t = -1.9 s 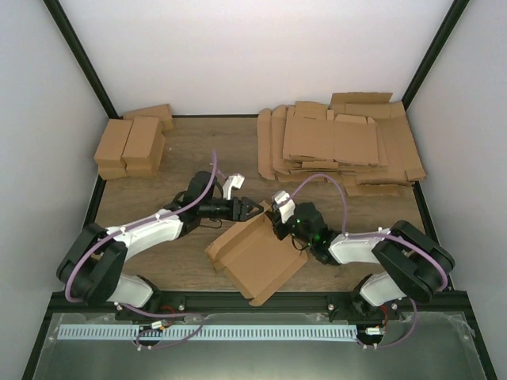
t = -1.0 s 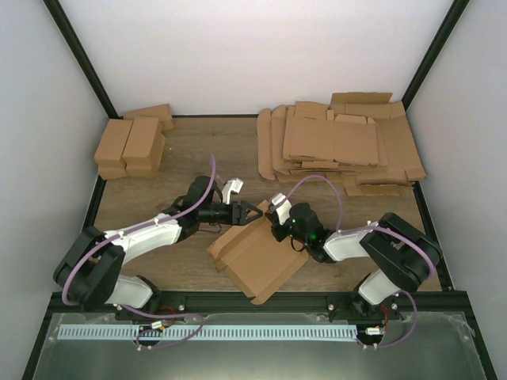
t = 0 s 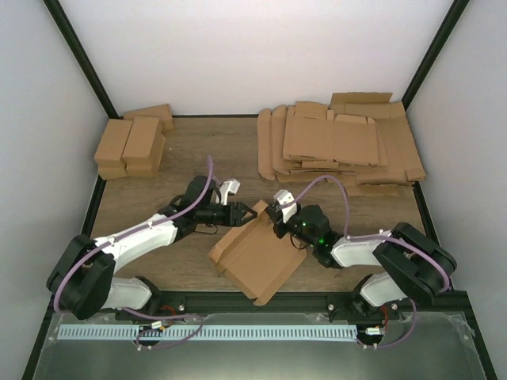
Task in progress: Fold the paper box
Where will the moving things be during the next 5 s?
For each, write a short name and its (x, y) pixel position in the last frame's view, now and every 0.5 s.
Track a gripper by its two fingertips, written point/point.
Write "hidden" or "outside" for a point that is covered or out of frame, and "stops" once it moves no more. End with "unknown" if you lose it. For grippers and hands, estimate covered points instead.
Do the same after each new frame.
brown cardboard box: (257, 251) (254, 244) (258, 227) (257, 226) (258, 224) (255, 220) (254, 219) (262, 217) (269, 221) (270, 222) (271, 224)
robot's left gripper: (248, 214)/(256, 214) (224, 198)/(243, 201) (199, 220)/(220, 220) (202, 223)/(214, 222) (211, 220)/(215, 220) (208, 218)/(209, 218) (207, 217)/(207, 217) (214, 214)/(214, 214) (218, 217)/(218, 217) (220, 219)/(220, 219) (220, 221)/(220, 221)
robot's right gripper: (264, 207)/(265, 206) (270, 200)/(271, 199) (280, 188)/(281, 188) (279, 186)/(280, 186) (277, 186)/(279, 185) (274, 199)/(279, 197) (275, 200)/(277, 199) (276, 192)/(289, 187) (288, 183)/(294, 181) stops

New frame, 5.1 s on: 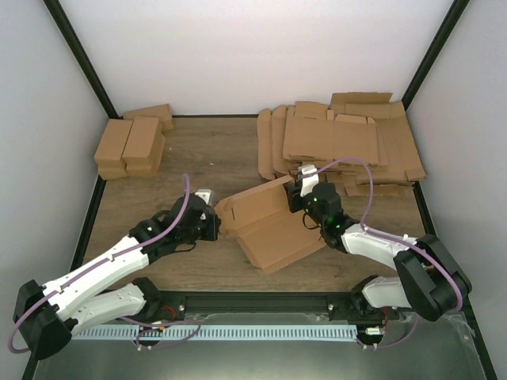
brown cardboard box: (271, 225) (269, 222) (265, 211) (254, 211) (243, 212) (232, 213) (235, 222) (240, 224) (247, 225) (250, 220) (243, 213)
robot's left gripper: (220, 221)/(220, 221) (217, 221)/(222, 221) (210, 226)/(229, 223) (237, 227)/(246, 221) (230, 212)/(230, 212) (206, 216)/(206, 216) (211, 221)/(211, 221) (213, 221)/(216, 222) (223, 219)/(223, 219) (226, 222)/(226, 222) (211, 204)/(211, 204)
robot's right gripper: (285, 182)/(293, 179) (289, 180)/(290, 179) (296, 182)/(297, 182) (299, 180)/(300, 180) (284, 190)/(303, 190) (277, 217)/(296, 210) (263, 209)/(279, 201) (263, 211)/(277, 205) (268, 208)/(281, 203) (280, 205)/(295, 198) (279, 201)/(294, 197)

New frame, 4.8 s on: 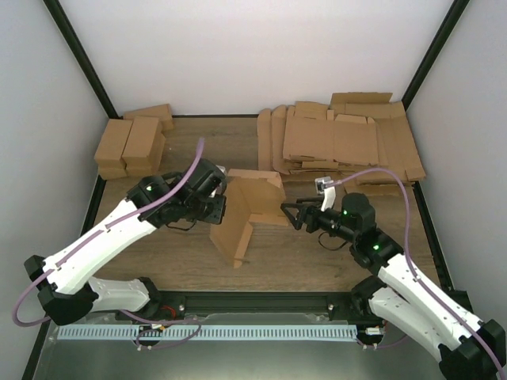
brown cardboard box: (246, 211) (237, 215) (231, 217) stops
robot's left gripper: (219, 207)/(219, 207) (207, 209)/(207, 209) (206, 214)/(206, 214) (207, 215)/(207, 215) (209, 215)/(209, 215) (209, 215)/(213, 216) (195, 197)/(217, 200) (202, 189)/(214, 187) (217, 190)/(224, 190) (213, 187)/(219, 186) (210, 188)/(214, 186)
robot's right gripper: (282, 206)/(297, 201) (273, 197)/(286, 196) (267, 196)/(277, 196) (266, 194)/(274, 195) (265, 191)/(274, 191) (265, 194)/(272, 194) (266, 199)/(273, 199) stops

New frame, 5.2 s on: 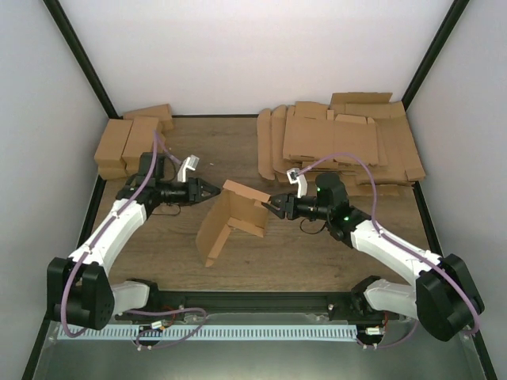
robot's left gripper: (216, 193)/(219, 191) (224, 192)/(227, 191) (225, 192)/(227, 192) (225, 192)/(227, 192) (225, 193)/(227, 192) (223, 193)/(226, 192) (215, 190)/(222, 189) (212, 198)/(220, 198) (214, 204)/(220, 204) stops
robot's right gripper: (263, 202)/(270, 200) (262, 202)/(270, 200) (263, 204)/(273, 200) (271, 204)/(282, 195) (257, 186)/(265, 180) (250, 201)/(259, 191) (253, 199)/(263, 189) (249, 203)/(260, 189) (244, 205)/(254, 193) stops

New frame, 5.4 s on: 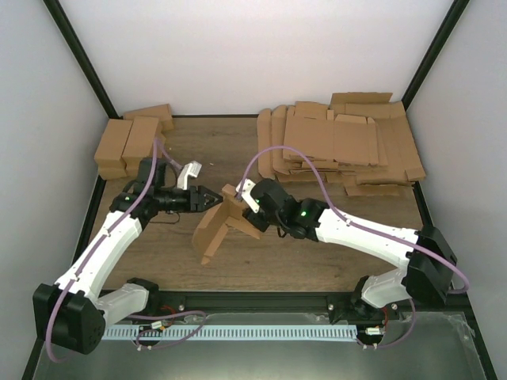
brown cardboard box: (224, 222) (221, 221) (219, 220) (219, 220) (219, 220) (224, 219) (231, 218) (234, 217) stops
robot's left gripper: (214, 200)/(222, 199) (217, 189)/(225, 187) (221, 189)/(225, 188) (220, 189)/(225, 188) (220, 189)/(225, 189) (220, 190)/(225, 189) (220, 190)/(225, 189) (220, 190)/(225, 189) (220, 190)/(225, 189) (215, 187)/(226, 186) (181, 163)/(205, 163)
robot's right gripper: (244, 211)/(254, 197) (242, 214)/(252, 200) (239, 220)/(252, 200) (234, 208)/(257, 182) (232, 200)/(244, 184) (238, 206)/(245, 195) (239, 203)/(244, 191) (237, 203)/(241, 188) (240, 196)/(243, 184) (239, 184)/(239, 181) (259, 187)/(260, 186)

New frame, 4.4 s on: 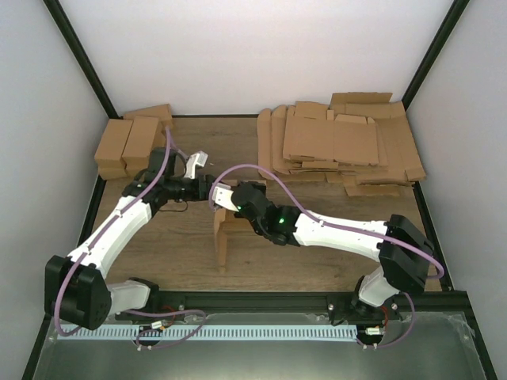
brown cardboard box: (235, 218) (235, 212) (247, 234) (248, 239) (248, 241) (248, 241) (248, 241) (249, 241) (248, 241) (244, 245) (243, 251)
robot's left gripper: (218, 188)/(227, 187) (183, 160)/(206, 160) (191, 204)/(212, 205) (204, 207)/(222, 212) (225, 206)/(246, 219) (231, 208)/(246, 217) (240, 212)/(244, 214) (243, 213)/(243, 213) (244, 212)/(244, 212) (241, 212)/(243, 214) (239, 205)/(249, 214)
robot's right gripper: (238, 185)/(239, 182) (256, 183)/(257, 182) (269, 216)/(271, 215) (267, 223)/(275, 218) (266, 216)/(278, 209) (276, 217)/(286, 210) (270, 229)/(280, 224) (273, 236)/(284, 231) (273, 240)/(279, 237) (271, 244)/(276, 241) (270, 246)/(280, 241)

